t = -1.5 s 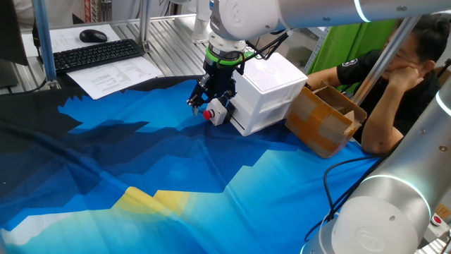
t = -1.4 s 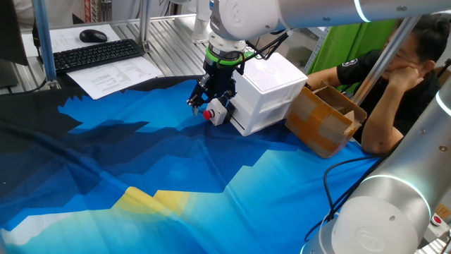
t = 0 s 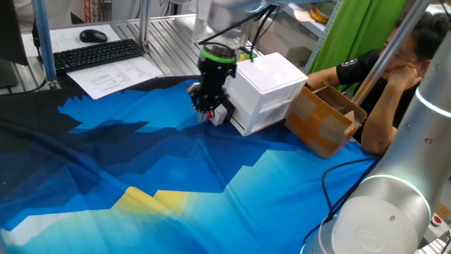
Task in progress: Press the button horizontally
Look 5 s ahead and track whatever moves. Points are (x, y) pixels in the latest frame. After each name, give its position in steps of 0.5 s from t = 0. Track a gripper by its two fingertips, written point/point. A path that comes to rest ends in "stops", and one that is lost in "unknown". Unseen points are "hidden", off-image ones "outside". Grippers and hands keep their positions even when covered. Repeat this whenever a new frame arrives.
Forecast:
gripper: (196, 121)/(198, 121) (186, 118)/(186, 118) (188, 115)/(188, 115) (189, 115)/(189, 115) (188, 115)/(188, 115) (189, 115)/(189, 115) (185, 111)/(185, 111) (180, 102)/(180, 102) (188, 106)/(188, 106) (196, 109)/(196, 109) (198, 110)/(198, 110)

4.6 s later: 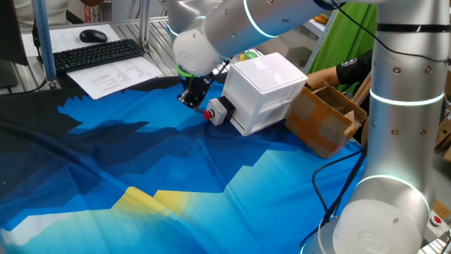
gripper: (196, 109)/(196, 109) (198, 110)/(198, 110) (198, 110)/(198, 110) (197, 111)/(197, 111) (199, 113)/(199, 113) (202, 113)/(202, 113) (203, 114)/(203, 114) (205, 114)/(205, 114) (207, 115)/(207, 115) (200, 114)/(200, 114) (187, 115)/(187, 115)

